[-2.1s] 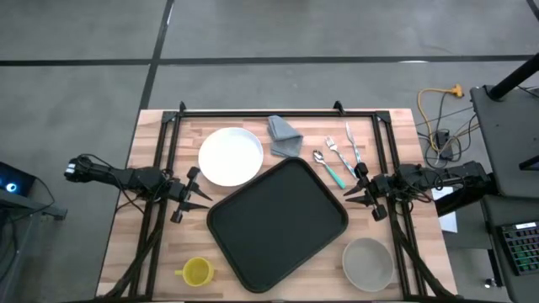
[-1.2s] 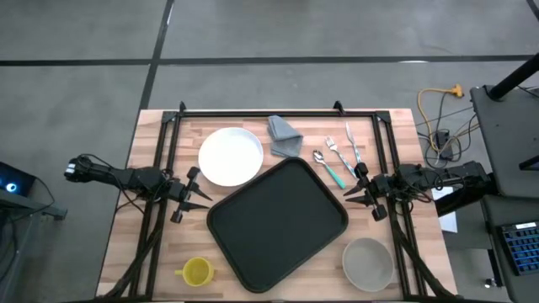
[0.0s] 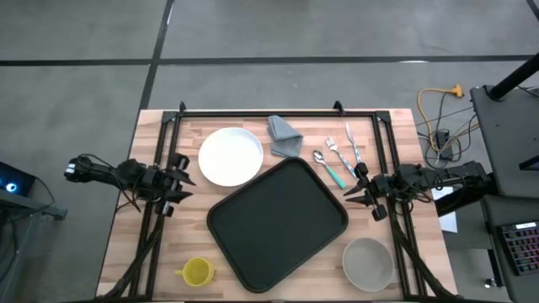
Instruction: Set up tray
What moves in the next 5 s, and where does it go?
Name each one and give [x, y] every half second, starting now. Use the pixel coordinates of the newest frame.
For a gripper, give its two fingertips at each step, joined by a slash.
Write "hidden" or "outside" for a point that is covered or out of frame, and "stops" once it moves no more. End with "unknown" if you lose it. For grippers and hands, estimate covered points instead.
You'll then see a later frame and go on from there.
robot's left gripper: [195, 186]/[193, 193] [188, 182]/[185, 189] [189, 188]/[186, 195] [219, 203]/[215, 209] [225, 222]/[223, 228] [217, 240]/[216, 246] [206, 252]/[205, 258] [204, 255]/[204, 262] stops

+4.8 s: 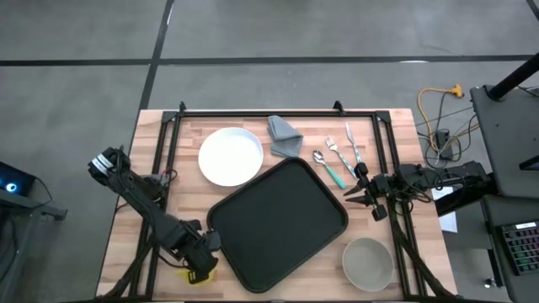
yellow mug: [197, 271] [197, 271] [198, 271] [198, 269] [195, 265] [198, 253] [203, 242] [208, 232] [214, 221] [217, 218] [219, 217]
robot's left gripper: [202, 256]/[202, 262] [204, 257]/[205, 263] [202, 259]/[202, 263] [198, 261]/[198, 261] [195, 254]/[195, 254] [203, 240]/[203, 240] [201, 229]/[201, 229] [211, 212]/[211, 212] [215, 204]/[215, 204] [222, 203]/[222, 203] [223, 203]/[223, 203]

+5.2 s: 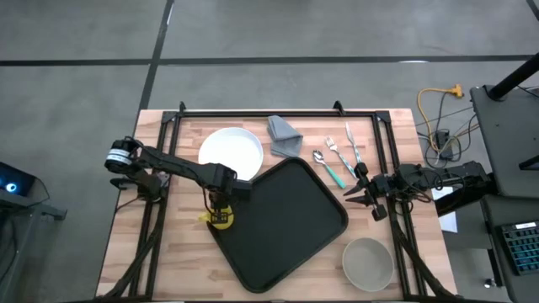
robot's left gripper: [223, 203]/[223, 204] [222, 203]/[222, 203] [222, 203]/[222, 206] [223, 199]/[223, 204] [234, 199]/[234, 203] [237, 200]/[237, 204] [239, 200]/[239, 204] [243, 199]/[243, 203] [243, 187]/[243, 191] [235, 181]/[235, 185] [237, 181]/[237, 185]

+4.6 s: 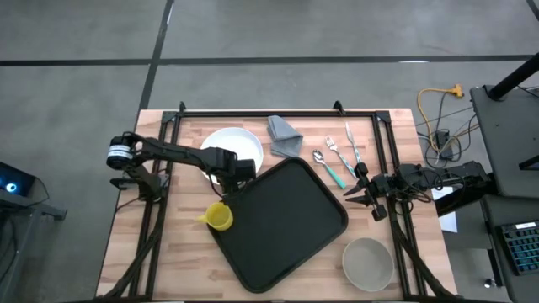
white plate: [231, 157] [231, 157] [231, 157] [231, 157] [231, 157] [231, 157] [231, 157] [231, 157] [230, 156] [232, 152] [239, 147]
robot's left gripper: [234, 181]/[235, 185] [236, 182]/[237, 186] [235, 183]/[235, 187] [236, 183]/[236, 187] [242, 180]/[242, 185] [239, 177]/[239, 182] [239, 179]/[239, 184] [237, 182]/[238, 186] [237, 183]/[237, 184] [235, 176]/[235, 176] [242, 176]/[242, 176]

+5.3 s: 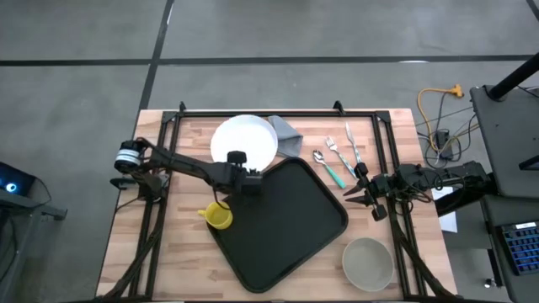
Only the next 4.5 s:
white plate: [244, 145] [260, 156] [271, 172] [277, 186] [280, 199] [279, 217] [271, 231] [267, 240] stops
robot's left gripper: [245, 174]/[245, 174] [254, 184]/[254, 184] [259, 200]/[259, 200] [265, 213]/[265, 213] [263, 227]/[263, 227] [262, 242]/[262, 242] [253, 260]/[253, 260] [248, 273]/[248, 273] [248, 273]/[247, 275] [249, 268]/[247, 273]

